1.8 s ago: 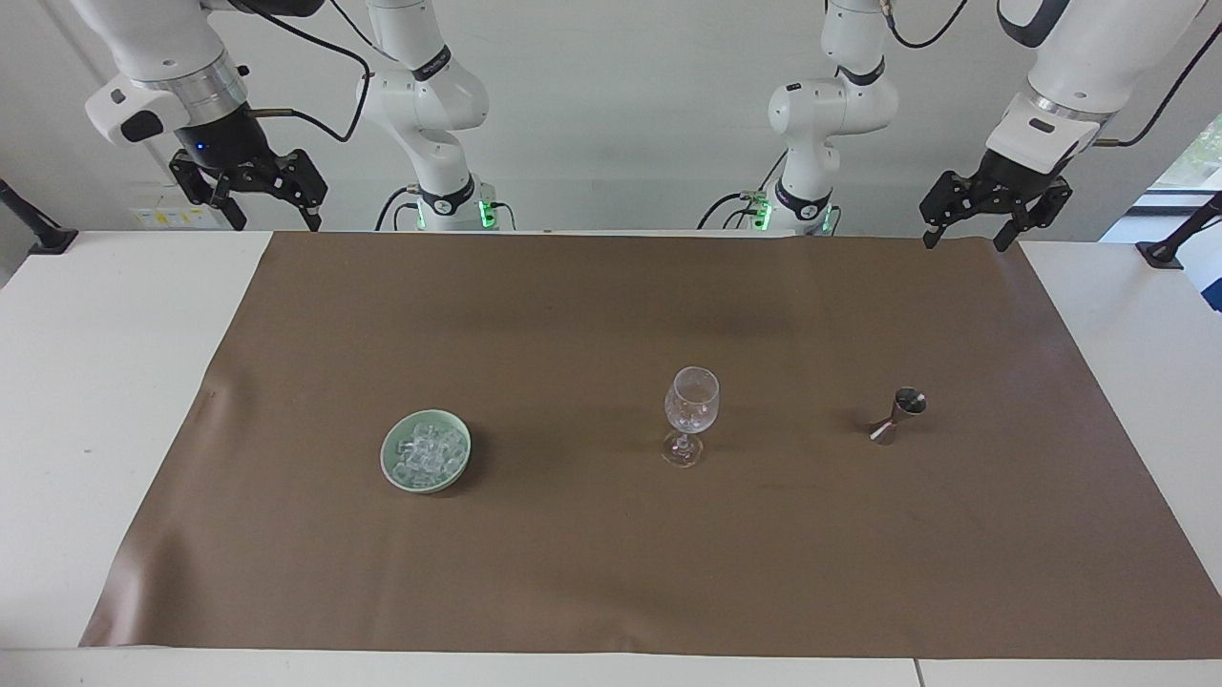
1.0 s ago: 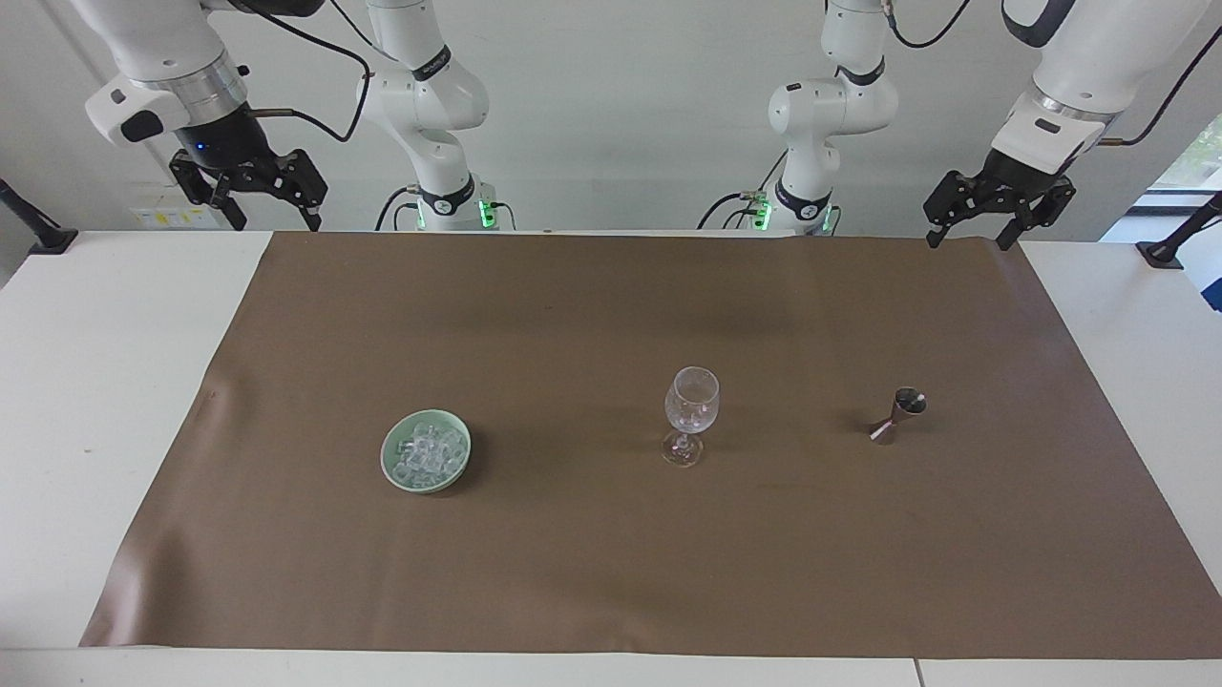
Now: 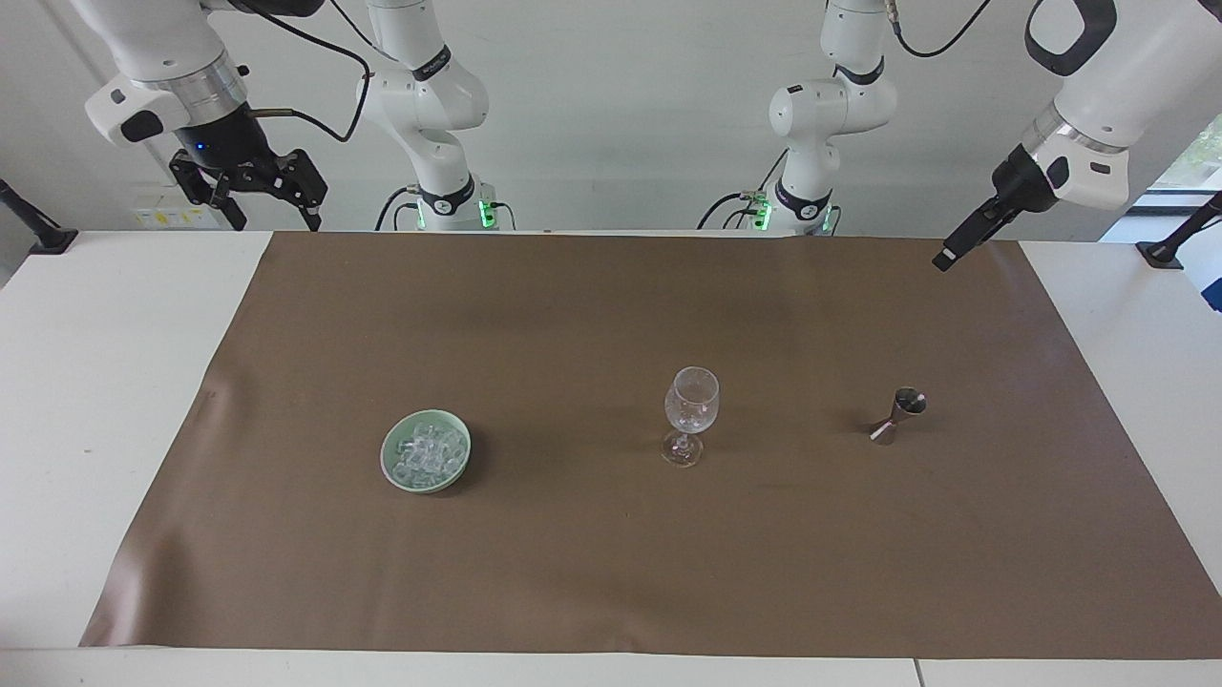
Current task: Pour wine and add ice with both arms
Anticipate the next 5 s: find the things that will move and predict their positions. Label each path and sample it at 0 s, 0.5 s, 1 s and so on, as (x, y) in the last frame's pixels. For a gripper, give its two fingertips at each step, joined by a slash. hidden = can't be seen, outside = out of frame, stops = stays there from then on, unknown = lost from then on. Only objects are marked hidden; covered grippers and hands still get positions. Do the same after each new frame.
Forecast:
robot's left gripper: (943, 265)/(975, 240) (977, 284)/(975, 250) (990, 320)/(966, 278) (998, 336)/(962, 294) (993, 362)/(950, 321) (972, 379)/(929, 340) (958, 382)/(916, 343) (953, 385)/(910, 346) (952, 384)/(910, 345) (954, 385)/(912, 345) (942, 399)/(901, 361)

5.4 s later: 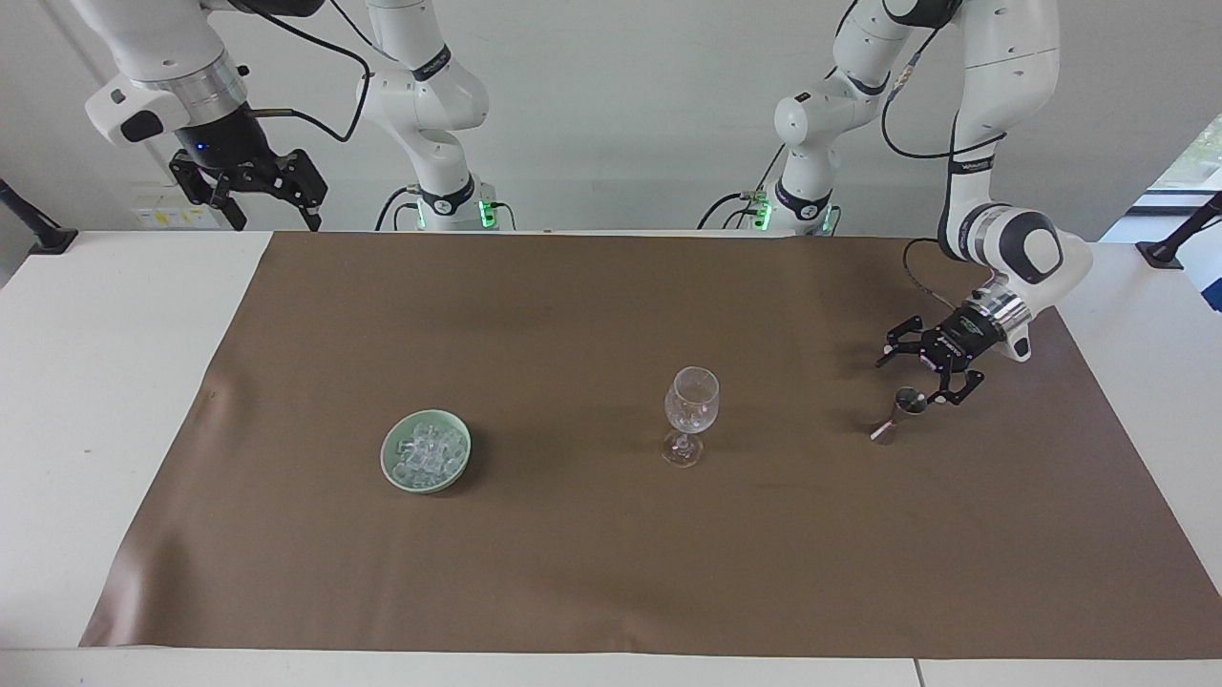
robot's left gripper: (922, 408)/(882, 370) (916, 418)/(876, 379) (916, 426)/(874, 388) (913, 433)/(871, 395) (914, 437)/(873, 400) (910, 436)/(876, 405) (904, 434)/(878, 411) (900, 432)/(880, 415) (894, 429)/(884, 420) (896, 432)/(886, 423) (889, 440)/(879, 431)

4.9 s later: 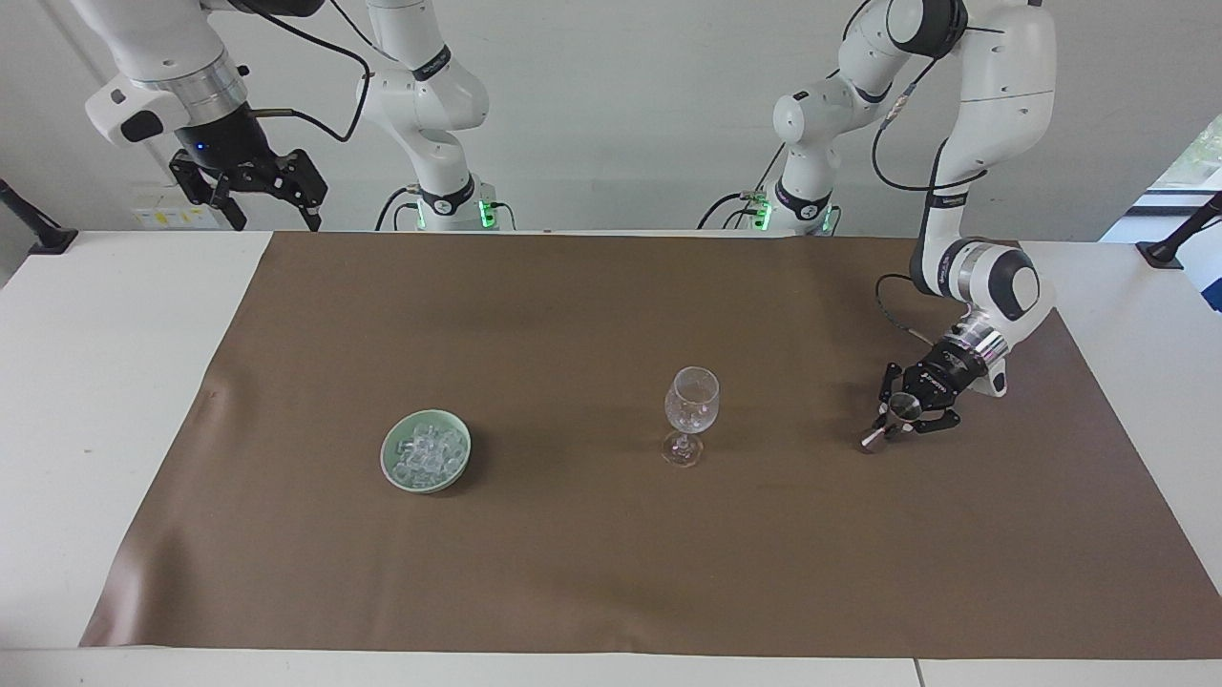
metal jigger: (888, 422) (871, 429) (845, 428) (815, 422) (790, 419) (777, 418) (760, 416) (755, 416) (751, 415) stops
robot's left gripper: (890, 438)/(880, 429) (879, 451)/(868, 441) (846, 446)/(835, 436) (808, 438)/(797, 428) (793, 438)/(782, 428) (777, 436)/(767, 426) (760, 434)/(750, 425) (755, 434)/(744, 425) (756, 432)/(746, 424) (746, 428)/(737, 421) (746, 428)/(738, 421)

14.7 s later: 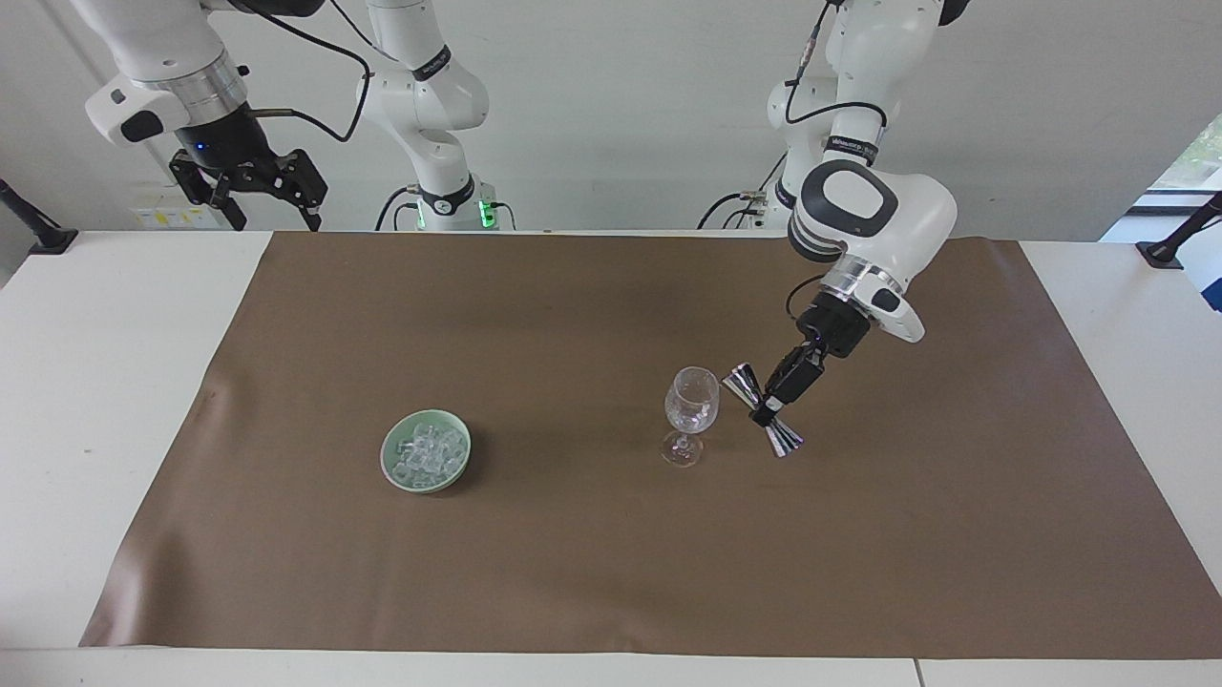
metal jigger: (762, 410) (780, 399) (826, 387) (857, 379) (876, 382) (885, 394) (892, 402) stops
robot's left gripper: (761, 423)/(758, 421) (781, 413)/(774, 408) (823, 403)/(815, 395) (850, 389)/(843, 379) (875, 402)/(868, 391) (882, 414)/(875, 403) (887, 421)/(880, 410) stops
robot's right gripper: (243, 225)/(313, 226) (243, 225)/(313, 226) (243, 225)/(313, 226) (243, 225)/(313, 226) (243, 225)/(313, 226) (243, 225)/(313, 226) (242, 225)/(312, 226) (242, 225)/(312, 226) (276, 250)/(345, 250) (368, 380)/(426, 380) (380, 419)/(436, 422)

